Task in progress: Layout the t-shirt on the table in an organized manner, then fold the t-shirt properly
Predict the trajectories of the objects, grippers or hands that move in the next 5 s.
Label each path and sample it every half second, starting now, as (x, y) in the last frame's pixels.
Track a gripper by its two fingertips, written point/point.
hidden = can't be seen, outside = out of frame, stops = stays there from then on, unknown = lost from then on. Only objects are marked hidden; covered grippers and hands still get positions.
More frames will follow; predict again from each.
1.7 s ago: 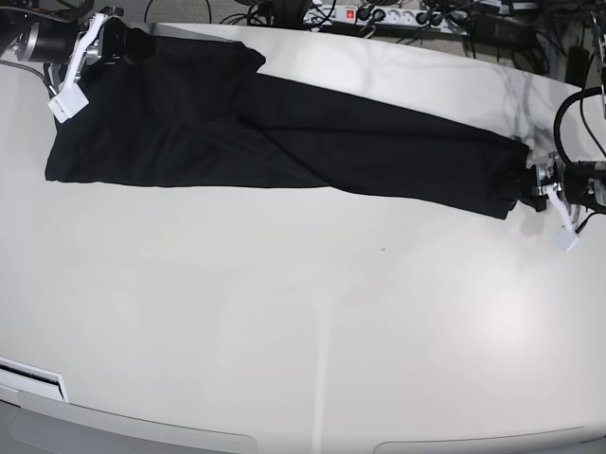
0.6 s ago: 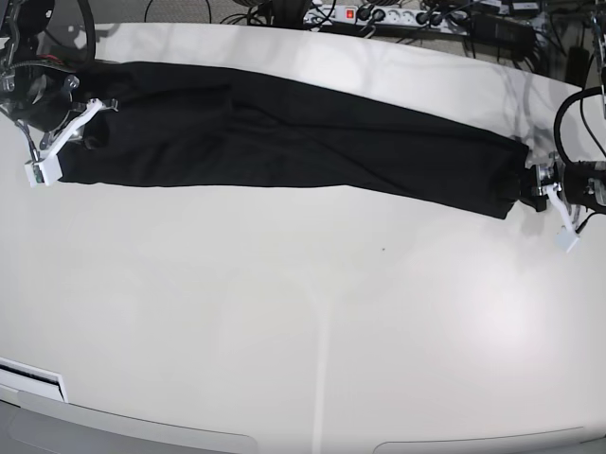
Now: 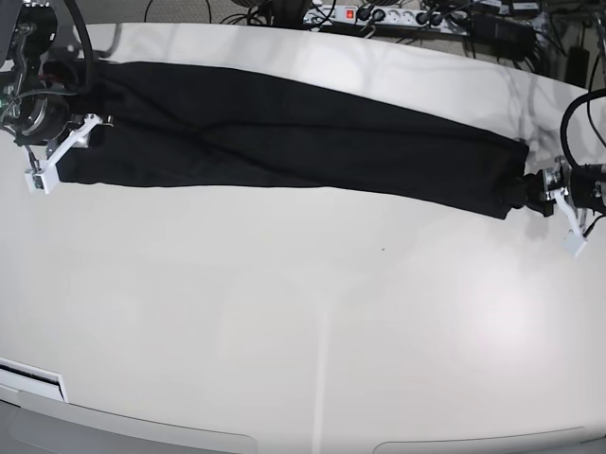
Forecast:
black t-shirt: (265, 138) (265, 138) (267, 140) (271, 142) (270, 141) (291, 143) (316, 148) (314, 154) (297, 154) (277, 150) (258, 146)
robot's left gripper: (523, 194)/(508, 197) (532, 196)/(517, 200) (534, 203)/(518, 207) (535, 187)/(517, 190) (524, 180)/(506, 183) (496, 172)/(494, 173) (545, 204)/(543, 204) (527, 230)/(526, 231) (458, 215)/(457, 214) (377, 207)/(376, 206) (375, 212)/(363, 202)
robot's right gripper: (104, 150)/(86, 149) (111, 169)/(89, 173) (135, 153)/(133, 153) (143, 140)/(141, 140) (144, 141)/(143, 141) (145, 139)/(144, 140) (151, 164)/(139, 167) (154, 168)/(142, 171) (165, 160)/(152, 162) (164, 160)/(152, 163) (164, 165)/(151, 168)

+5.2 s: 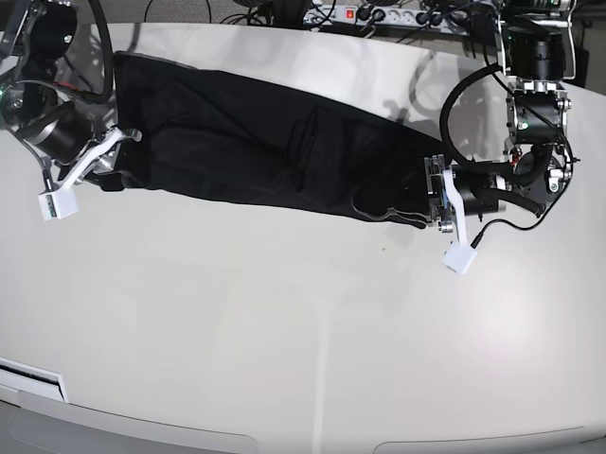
black t-shirt: (258, 146) (258, 146) (258, 146) (256, 144) (190, 150) (157, 179) (226, 173) (252, 163) (255, 159) (257, 155) (260, 152)
robot's left gripper: (370, 207)/(369, 207) (416, 195)/(415, 195) (434, 195)/(433, 195) (433, 195)/(433, 195) (434, 195)/(434, 195) (434, 195)/(433, 195) (432, 192)/(431, 192) (433, 192)/(432, 191) (430, 196)/(430, 196) (399, 207)/(399, 207) (338, 116)/(338, 115)
robot's right gripper: (152, 186)/(131, 192) (105, 135)/(85, 129) (140, 121)/(128, 114) (171, 133)/(160, 130) (115, 150)/(112, 150) (84, 211)/(81, 212) (261, 175)/(257, 178) (315, 140)/(283, 172) (276, 177)/(247, 207) (230, 244)/(229, 245) (232, 240)/(231, 241)

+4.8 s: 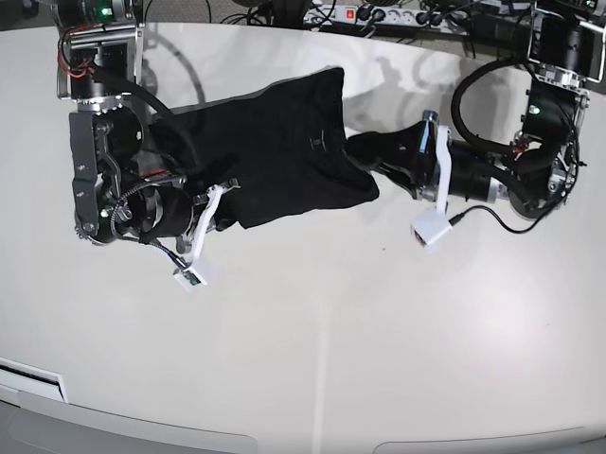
black t-shirt: (259, 152) (261, 153) (263, 153) (268, 167) (273, 173) (274, 171) (276, 167) stops
robot's left gripper: (360, 156)/(360, 155) (317, 94)/(317, 94) (320, 99)/(320, 98) (348, 184)/(348, 184) (378, 273)/(378, 273) (391, 220)/(391, 220) (384, 189)/(384, 189) (326, 184)/(326, 184) (297, 156)/(297, 156) (299, 159)/(299, 158) (318, 141)/(318, 141)
robot's right gripper: (238, 217)/(237, 218) (226, 244)/(225, 245) (207, 208)/(206, 209) (210, 147)/(209, 148) (182, 174)/(181, 175) (217, 116)/(216, 117) (225, 105)/(224, 105) (242, 127)/(242, 127) (268, 105)/(267, 106) (263, 105)/(262, 106) (220, 132)/(220, 133)

